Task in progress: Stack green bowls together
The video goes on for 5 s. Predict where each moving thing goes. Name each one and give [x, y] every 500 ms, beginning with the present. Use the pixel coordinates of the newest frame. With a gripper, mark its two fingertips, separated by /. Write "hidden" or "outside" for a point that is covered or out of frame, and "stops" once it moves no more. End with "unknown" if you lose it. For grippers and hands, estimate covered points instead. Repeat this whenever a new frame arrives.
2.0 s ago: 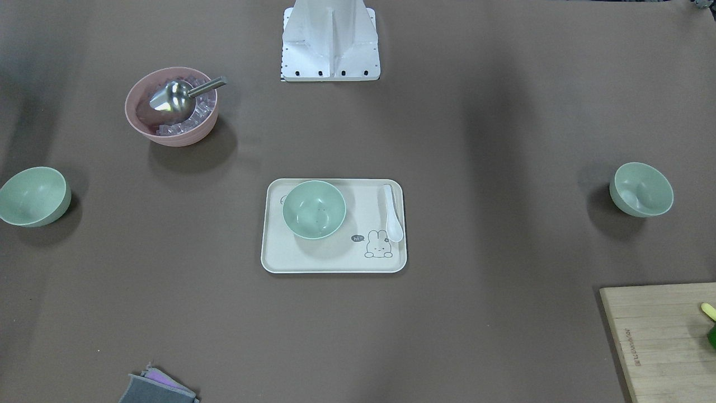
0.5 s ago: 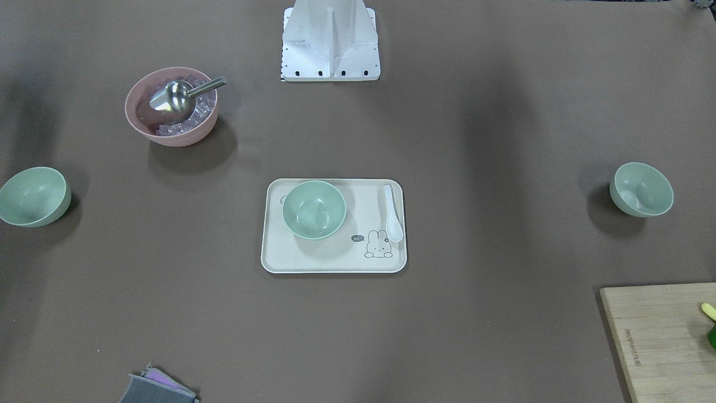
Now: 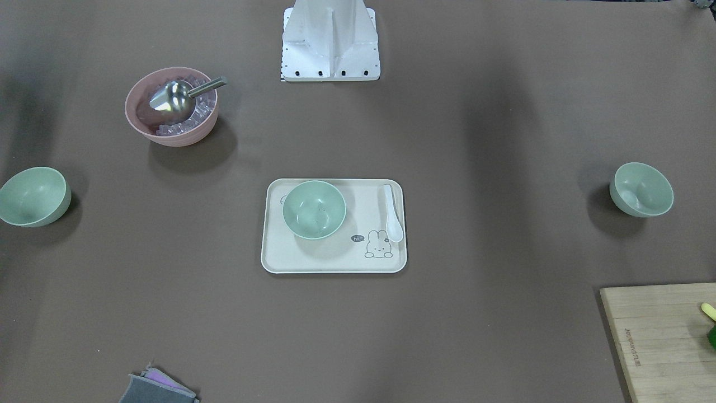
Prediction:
green bowl: [641, 190] [641, 190] [641, 190] [641, 190] [641, 190] [641, 190] [641, 190] [641, 190] [634, 188] [624, 184] [608, 182]
robot's left gripper: outside outside outside outside/[701, 160] outside/[685, 184] [708, 192]/[671, 188] [695, 192]/[659, 187] [683, 193]/[658, 190] [668, 193]/[667, 192] [658, 192]/[657, 191] [640, 185]/[638, 185]

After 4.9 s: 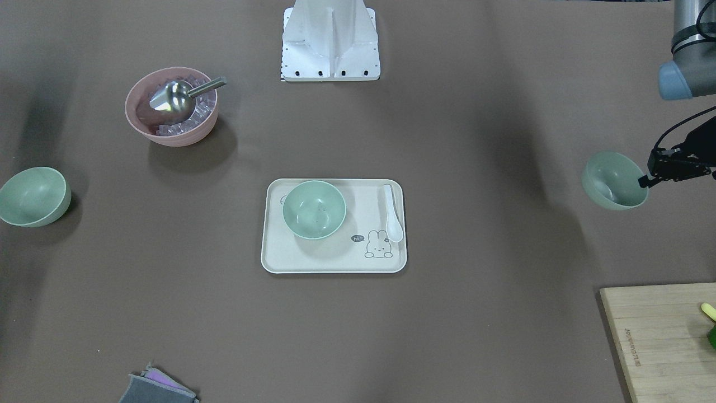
green bowl: [615, 181] [579, 185] [502, 184] [421, 181] [360, 184] [324, 191] [314, 198] [311, 204] stops
robot's left gripper: [642, 186]/[641, 186] [611, 187]/[610, 186] [546, 185]/[545, 185] [458, 176]/[456, 176] [380, 177]/[378, 178] [352, 182]/[351, 182] [341, 189]/[340, 189] [340, 193]/[338, 193] stops

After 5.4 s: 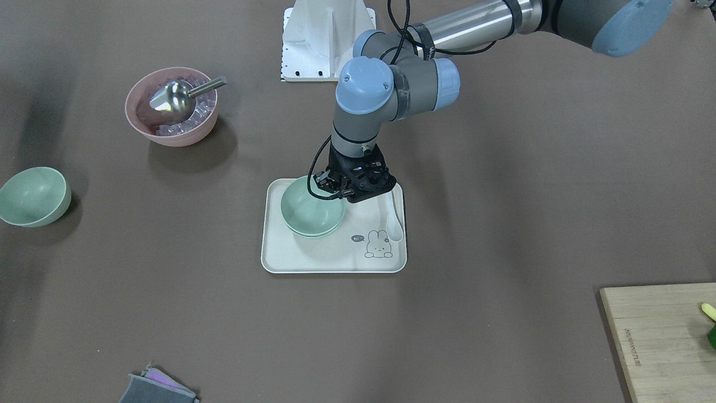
robot's left gripper: [342, 195]/[340, 196] [340, 198]/[338, 198] [339, 198]/[337, 198] [346, 189]/[326, 194] [406, 164]/[367, 170] [512, 164]/[469, 162] [624, 170]/[579, 160] [652, 168]/[606, 158] [683, 172]/[637, 161] stops
robot's right gripper: outside outside outside outside outside outside outside [1, 191]/outside [9, 202]/outside [17, 203]/outside [13, 206]/[4, 207]

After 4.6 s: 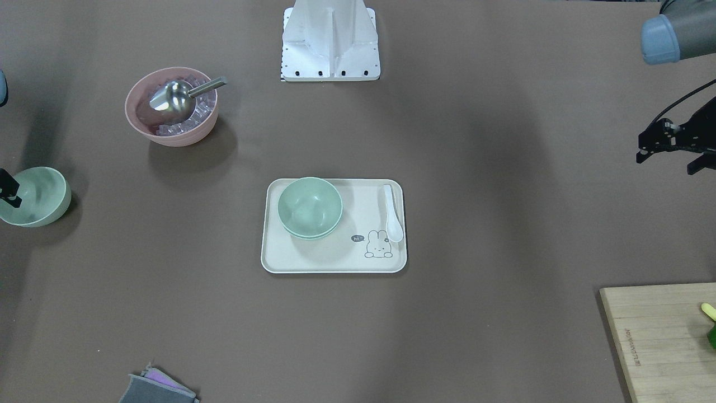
green bowl: [35, 197] [44, 202] [53, 207] [76, 213] [137, 220] [197, 226] [252, 216] [298, 207] [302, 205] [306, 203] [309, 201]
robot's left gripper: [686, 171]/[639, 160] [681, 169]/[636, 157] [682, 169]/[636, 157] [713, 164]/[666, 154] outside outside outside outside stops
robot's right gripper: [18, 204]/outside [11, 206]/[8, 206] [17, 208]/[15, 208] [36, 218]/[33, 218] [79, 230]/[77, 230] [172, 223]/[170, 223] [236, 210]/[234, 210] [272, 201]/[270, 201] [285, 195]/[283, 195] stops

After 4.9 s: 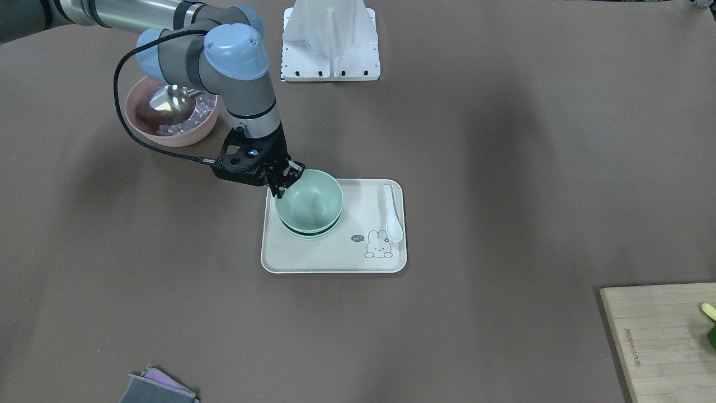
robot's right gripper: [280, 195]/[278, 195] [280, 196]/[278, 195] [280, 196]/[278, 195] [280, 196]/[278, 196] [281, 196]/[279, 195] [281, 196]/[279, 195] [282, 196]/[280, 196] [282, 196]/[280, 195] [292, 199]/[267, 195] [279, 204]/[237, 199] [186, 209]/[139, 211]

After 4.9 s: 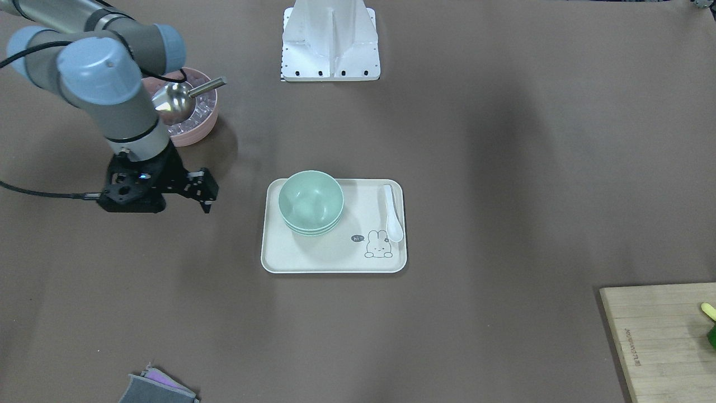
robot's right gripper: [209, 210]/[162, 210] [75, 203]/[22, 209] outside outside outside stops

